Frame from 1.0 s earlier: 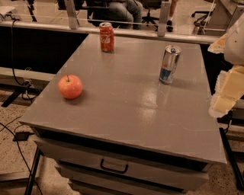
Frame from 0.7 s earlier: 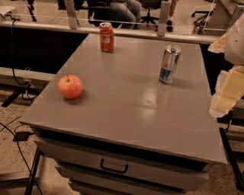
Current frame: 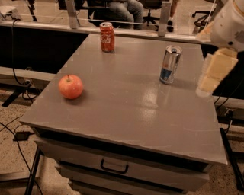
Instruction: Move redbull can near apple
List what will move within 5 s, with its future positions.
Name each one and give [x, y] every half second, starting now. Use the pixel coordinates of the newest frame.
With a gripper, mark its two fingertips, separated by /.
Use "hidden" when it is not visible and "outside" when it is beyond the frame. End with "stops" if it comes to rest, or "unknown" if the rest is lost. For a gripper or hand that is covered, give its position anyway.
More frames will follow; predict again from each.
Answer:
silver and blue Red Bull can: [170, 65] [170, 65] [170, 65] [170, 65] [169, 66] [166, 65] [160, 63] [138, 62] [113, 67] [99, 73] [93, 75]
robot gripper: [202, 94]/[197, 38] [185, 80]/[185, 31] [174, 72]/[178, 32] [171, 70]/[175, 39] [169, 64]/[170, 48] [167, 62]/[168, 47] [161, 60]/[162, 45] [139, 59]/[141, 43] [114, 63]/[116, 47] [99, 68]/[100, 52] [92, 70]/[93, 54]

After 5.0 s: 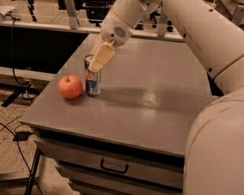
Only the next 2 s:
robot gripper: [92, 70]/[93, 54] [91, 71]/[92, 53] [98, 72]/[97, 45] [108, 72]/[106, 33] [119, 73]/[114, 21]

